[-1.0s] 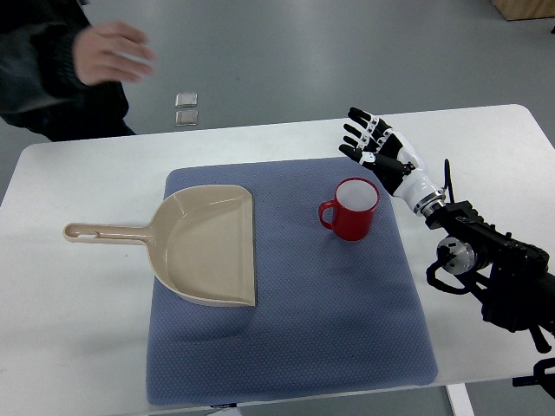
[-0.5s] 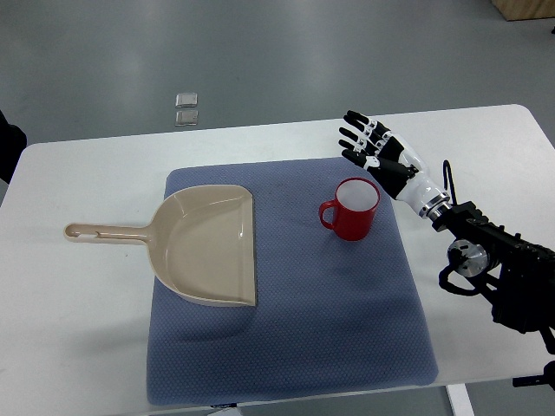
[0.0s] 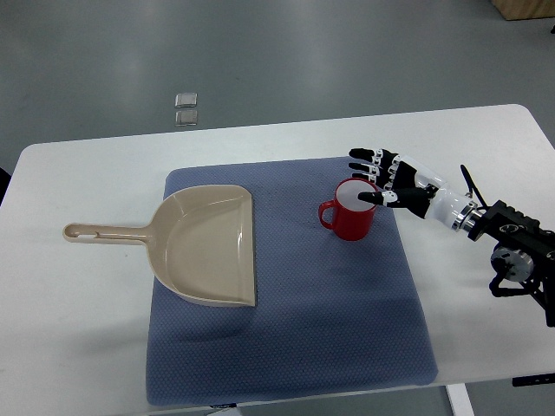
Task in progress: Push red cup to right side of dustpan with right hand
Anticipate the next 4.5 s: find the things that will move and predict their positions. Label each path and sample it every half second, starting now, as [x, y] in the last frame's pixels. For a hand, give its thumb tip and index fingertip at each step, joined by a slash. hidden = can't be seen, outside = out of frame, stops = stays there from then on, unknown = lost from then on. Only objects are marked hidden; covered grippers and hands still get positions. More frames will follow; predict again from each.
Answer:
red cup: [352, 209] [352, 209] [351, 209] [349, 210] [338, 213] [315, 218] [299, 221] [285, 224] stops
right robot hand: [360, 197]/[350, 153] [362, 217]/[350, 172] [355, 219]/[347, 174] [343, 222]/[337, 177] [328, 225]/[322, 181] [304, 229]/[300, 183] [287, 231]/[283, 184] [273, 232]/[268, 184] [279, 219]/[274, 172] [285, 209]/[281, 162]

